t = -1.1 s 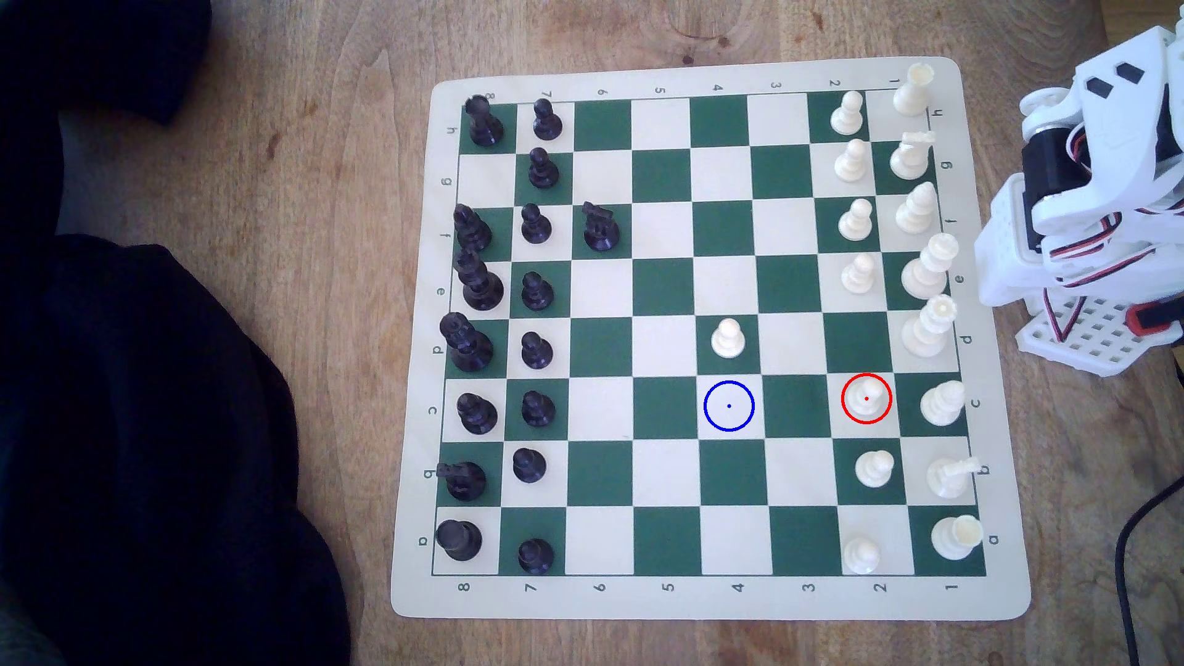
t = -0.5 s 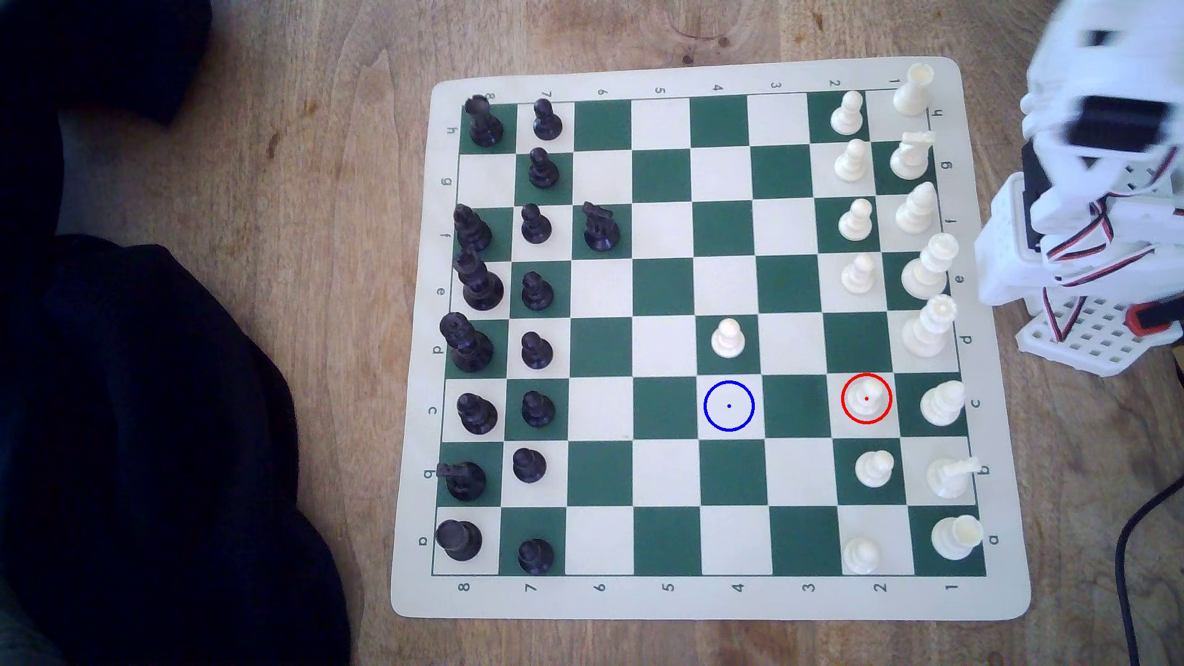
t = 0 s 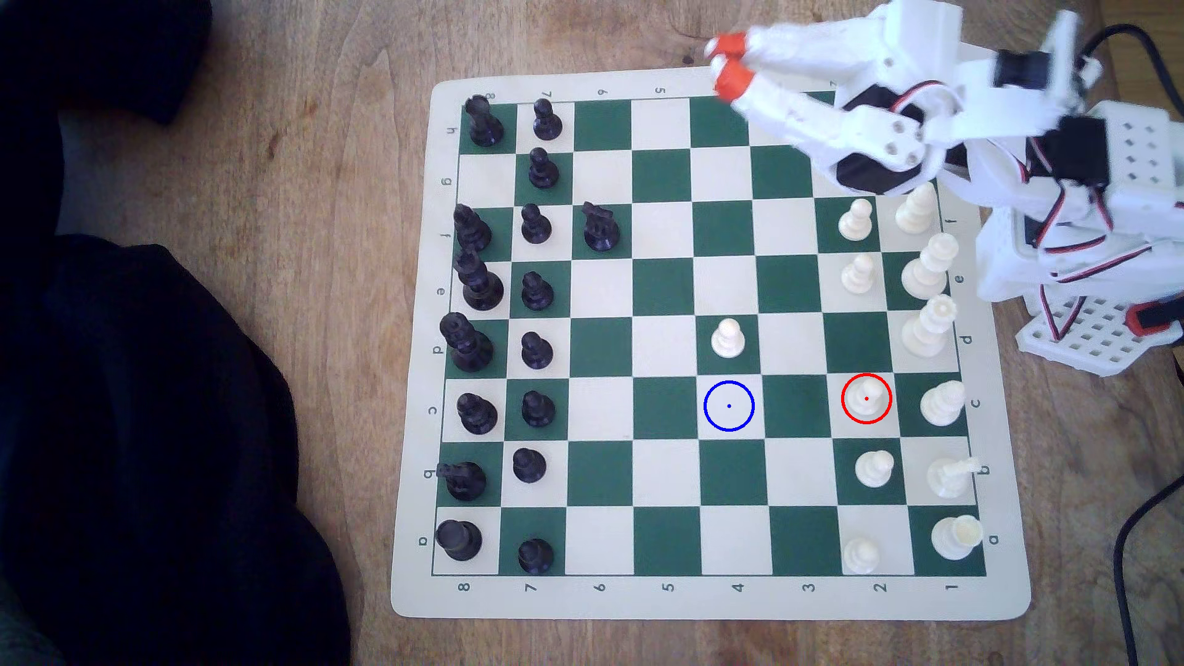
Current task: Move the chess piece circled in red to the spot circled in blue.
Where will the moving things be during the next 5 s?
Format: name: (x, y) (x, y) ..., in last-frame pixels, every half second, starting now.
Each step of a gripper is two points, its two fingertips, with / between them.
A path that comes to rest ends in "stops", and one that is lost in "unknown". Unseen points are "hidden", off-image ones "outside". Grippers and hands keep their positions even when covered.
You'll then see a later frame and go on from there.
white pawn: (866, 396) (866, 396) (866, 396) (866, 396) (866, 396) (866, 396) (866, 396) (827, 381) (727, 400) stops
gripper: (702, 85)/(702, 85) (805, 276)/(804, 271) (915, 380)/(900, 361) (904, 392)/(887, 372) (877, 405)/(861, 384) (862, 411)/(850, 394) (876, 411)/(868, 401) (826, 402)/(819, 391) (724, 422)/(718, 412) (721, 421)/(715, 410) (738, 422)/(726, 398)

